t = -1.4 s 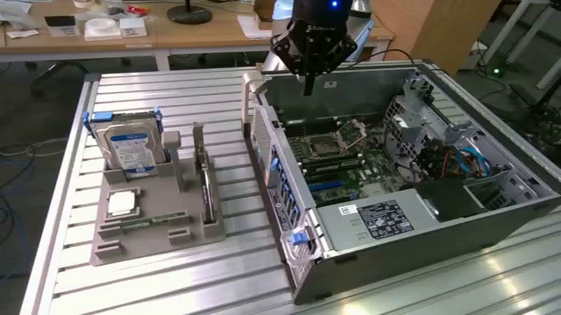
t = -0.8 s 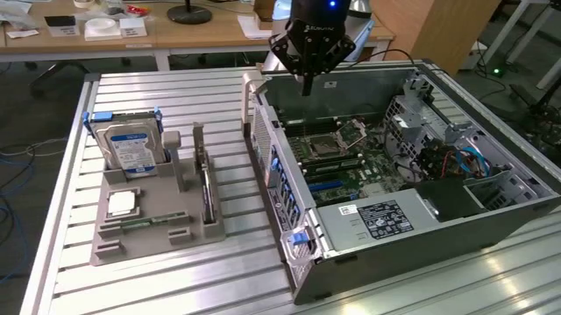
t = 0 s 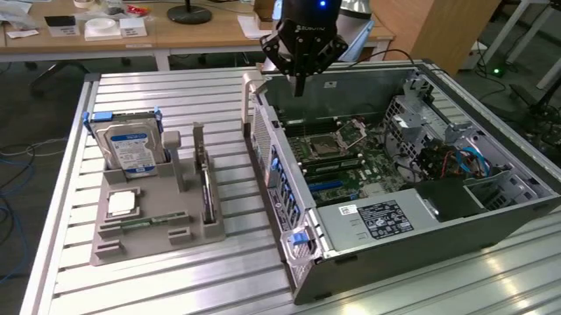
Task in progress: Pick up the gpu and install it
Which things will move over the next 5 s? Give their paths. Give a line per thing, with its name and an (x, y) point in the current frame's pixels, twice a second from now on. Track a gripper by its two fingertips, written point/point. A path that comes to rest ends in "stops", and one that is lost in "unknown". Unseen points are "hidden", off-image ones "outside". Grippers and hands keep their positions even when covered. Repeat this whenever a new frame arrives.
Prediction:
gripper: (296, 93)/(296, 93) (290, 93)/(289, 93) (281, 94)/(281, 94) (271, 95)/(271, 95) (261, 96)/(260, 96) (251, 96)/(251, 96) (241, 97)/(240, 97) (230, 98)/(230, 98) (219, 99)/(218, 99) (207, 100)/(206, 100) (194, 101)/(193, 101)

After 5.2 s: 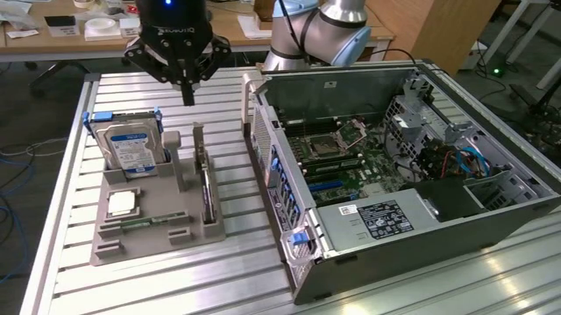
gripper: (189, 102)/(189, 102) (186, 102)/(186, 102) (186, 102)/(186, 102) (186, 102)/(186, 102) (190, 102)/(181, 102) (197, 101)/(175, 102) (203, 101)/(168, 103) (203, 106)/(168, 109) (205, 117)/(169, 120) (206, 126)/(171, 129) (212, 130)/(178, 133)

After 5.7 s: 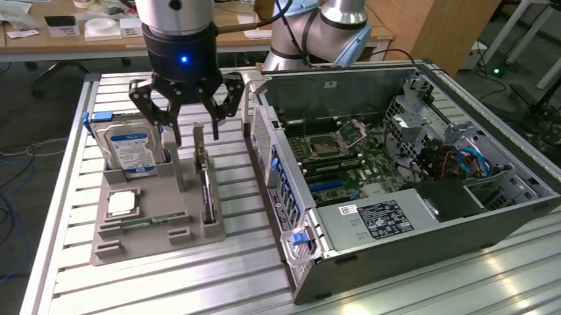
gripper: (213, 136)/(180, 140) (213, 140)/(180, 145) (213, 144)/(181, 150) (214, 148)/(182, 154) (214, 152)/(182, 158) (214, 157)/(183, 162) (215, 161)/(184, 165) (215, 164)/(185, 169) (216, 168)/(185, 173) (218, 171)/(184, 176) (219, 173)/(185, 178)

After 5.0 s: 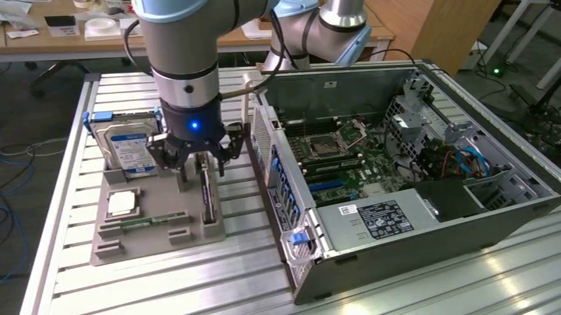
gripper: (219, 173)/(185, 178) (219, 176)/(186, 181) (219, 179)/(187, 184) (219, 182)/(187, 187) (220, 185)/(188, 190) (220, 188)/(189, 193) (220, 189)/(189, 193) (218, 190)/(192, 194) (213, 191)/(197, 194) stops

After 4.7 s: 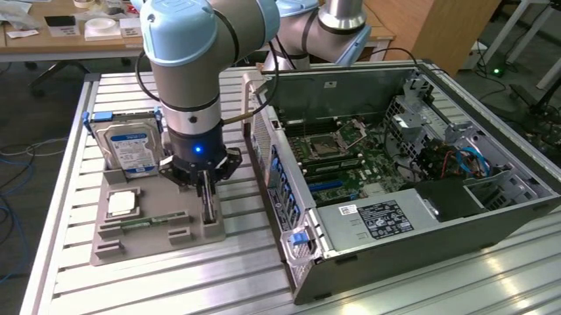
graphics card: (204, 179) (204, 179) (204, 179) (204, 179) (204, 179) (204, 179) (204, 179) (204, 176) (204, 170) (203, 162) (202, 155)
gripper: (213, 191)/(197, 194) (211, 192)/(199, 193) (212, 192)/(200, 193) (212, 192)/(200, 193) (211, 192)/(201, 193) (211, 192)/(201, 193) (211, 192)/(201, 193) (210, 188)/(200, 190) (210, 180)/(199, 182) (209, 172)/(198, 174) (208, 163)/(197, 165)

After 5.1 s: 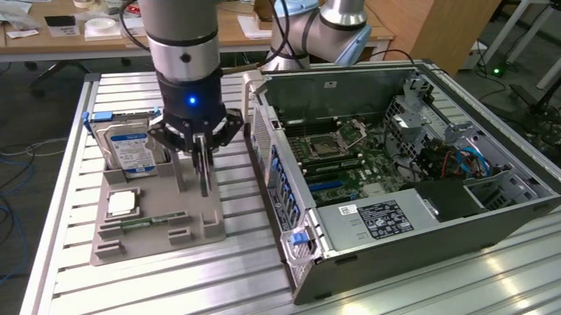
graphics card: (202, 153) (201, 144) (200, 135) (199, 125) (197, 112) (195, 97) (194, 85) (198, 83) (210, 82) (230, 81) (247, 80)
gripper: (208, 162)/(196, 163) (207, 152)/(195, 153) (206, 142)/(194, 143) (205, 131)/(192, 132) (204, 118)/(190, 119) (202, 106)/(188, 107) (201, 93)/(187, 94) (202, 92)/(187, 93) (217, 91)/(203, 91) (233, 89)/(220, 90) (249, 88)/(236, 89)

